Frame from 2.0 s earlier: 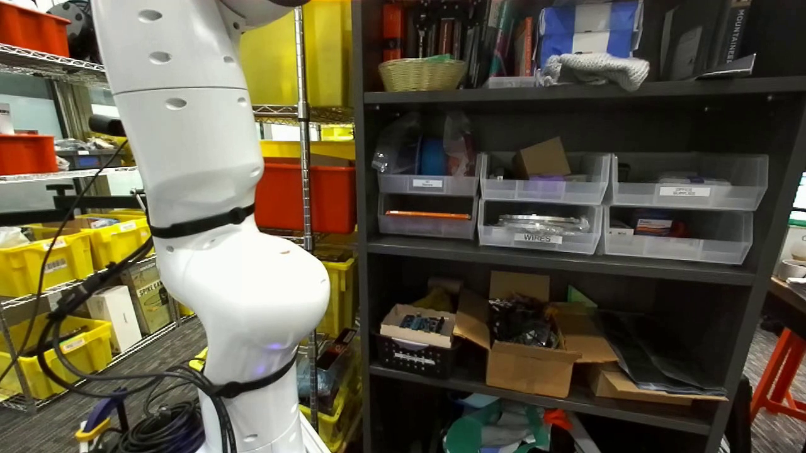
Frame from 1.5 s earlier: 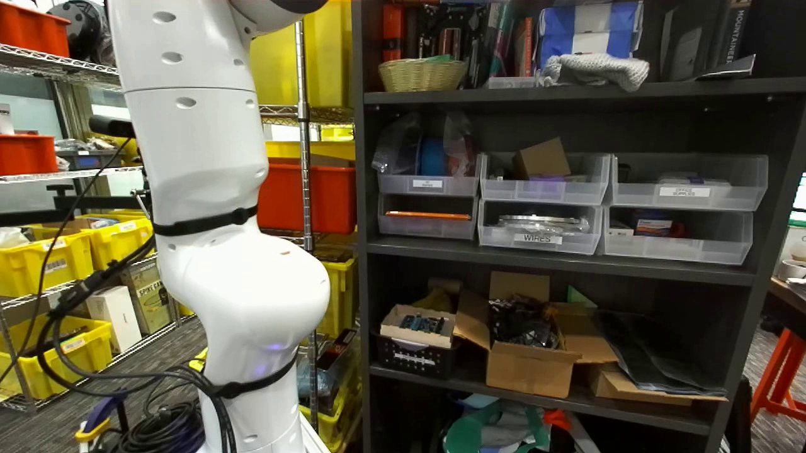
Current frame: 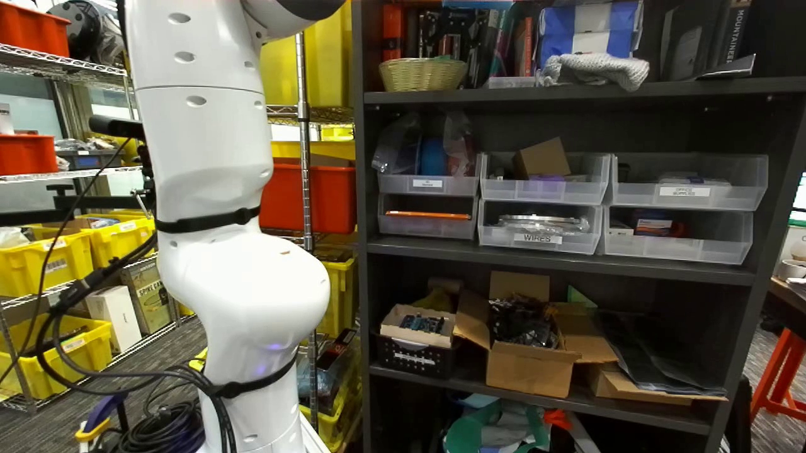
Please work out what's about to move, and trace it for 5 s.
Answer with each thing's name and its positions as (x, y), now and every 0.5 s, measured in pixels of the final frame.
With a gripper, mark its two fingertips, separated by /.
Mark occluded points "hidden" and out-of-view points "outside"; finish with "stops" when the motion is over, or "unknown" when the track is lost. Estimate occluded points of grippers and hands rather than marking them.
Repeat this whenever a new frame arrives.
green arch block: (427, 69) (427, 69) (427, 69) (427, 69) (426, 66) (430, 57) (436, 44) (451, 33) (466, 22) (485, 21) (521, 65)
gripper: (463, 64)/(433, 63) (454, 65)/(440, 65) (452, 65)/(442, 64) (452, 63)/(443, 63) (450, 55)/(444, 55) (450, 42)/(447, 42) (458, 26)/(455, 26) (474, 15)/(470, 15) outside outside outside

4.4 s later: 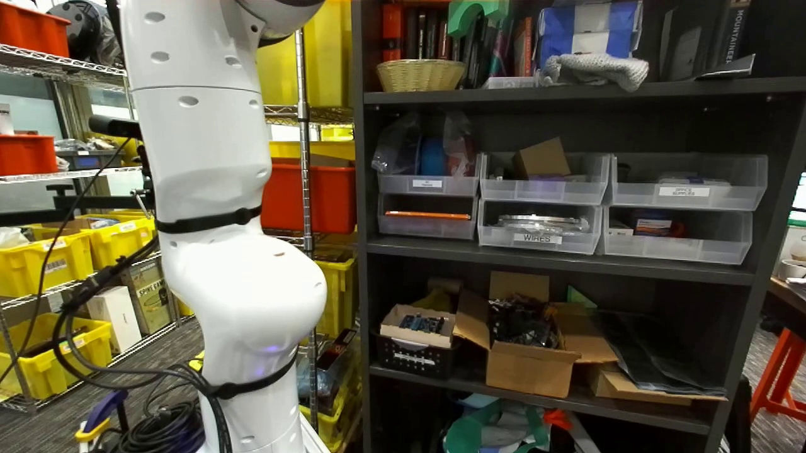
green arch block: (477, 13) (514, 57) (522, 65) stops
gripper: outside outside outside outside outside (535, 12)/(490, 15) (536, 43)/(492, 43) (544, 50)/(500, 52) (553, 51)/(509, 55) stops

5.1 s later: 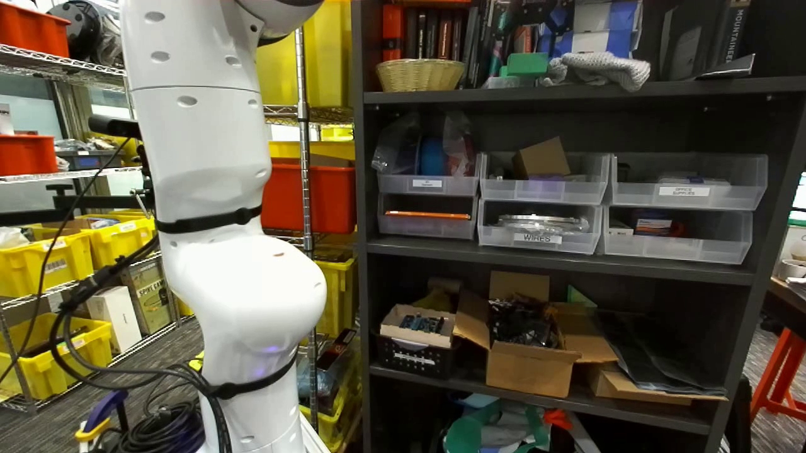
green arch block: (525, 65) (525, 65) (525, 65) (524, 64) (520, 44) (514, 23) (507, 8) (503, 0) (497, 0) (500, 0) (505, 0)
gripper: (548, 57)/(505, 60) (548, 59)/(505, 62) (544, 63)/(508, 65) (544, 62)/(508, 64) (542, 38)/(504, 42) (537, 13)/(498, 20) outside/(492, 4) outside outside outside outside

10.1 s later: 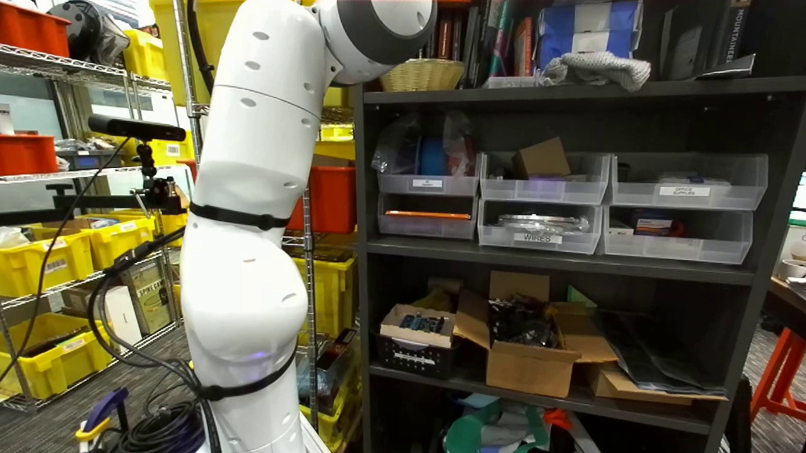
green arch block: hidden hidden hidden (460, 29) (441, 43) (427, 45) (430, 44) stops
gripper: outside outside outside/(452, 9) (477, 10)/(443, 19) (459, 28)/(425, 33) (445, 34)/(412, 37) (443, 34)/(406, 38) (445, 34)/(407, 38) (446, 20)/(407, 26) (465, 5)/(423, 10) outside

